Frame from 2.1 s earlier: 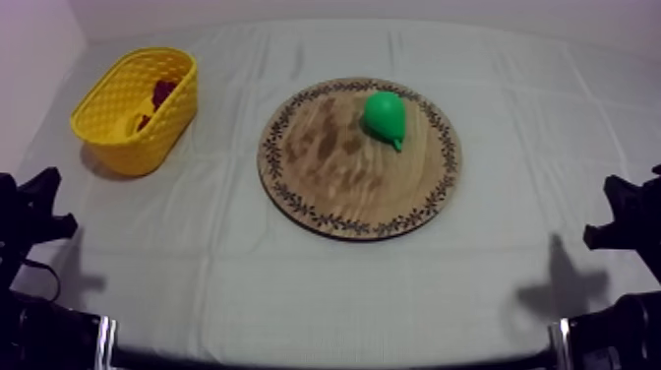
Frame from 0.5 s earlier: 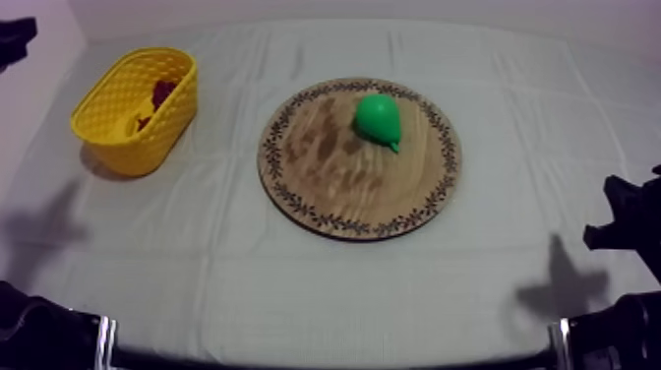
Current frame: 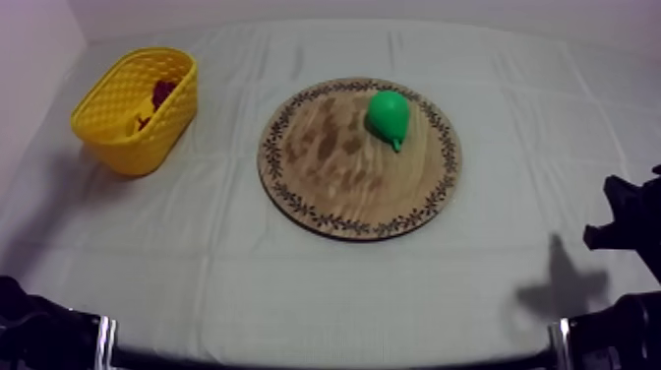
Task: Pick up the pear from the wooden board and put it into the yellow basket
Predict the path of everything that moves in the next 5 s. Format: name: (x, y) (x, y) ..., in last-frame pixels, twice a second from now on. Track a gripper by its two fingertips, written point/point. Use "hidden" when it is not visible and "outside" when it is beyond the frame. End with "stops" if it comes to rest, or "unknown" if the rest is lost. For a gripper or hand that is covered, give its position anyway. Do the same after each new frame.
green pear: (388, 117) (386, 117) (385, 117) (384, 118) (378, 120) (379, 119) (381, 120) (382, 121) (378, 118) (352, 67) (258, 18)
robot's left gripper: outside outside outside (349, 26)/(349, 26) (337, 30)/(355, 67) (338, 49)/(343, 107) (369, 76)/(369, 135) (377, 93)/(377, 146) (375, 98)/(376, 139) (347, 52)/(353, 92) (242, 7)/(257, 42)

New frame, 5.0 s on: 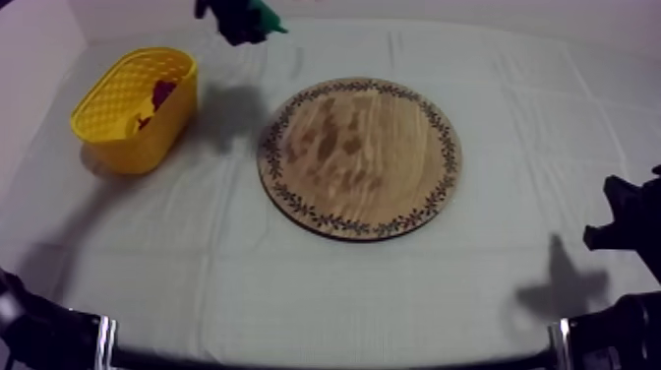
green pear: (258, 18) (137, 0) (122, 57) (129, 75) (136, 93) (139, 100) stops
robot's left gripper: (242, 7)/(257, 42) outside/(163, 5) (117, 50)/(144, 65) (121, 81)/(152, 88) (111, 75)/(157, 80) (92, 57)/(144, 58) (55, 34)/(82, 29) (28, 56)/(29, 56) (30, 134)/(30, 134) (51, 170)/(52, 170) (53, 173)/(53, 173)

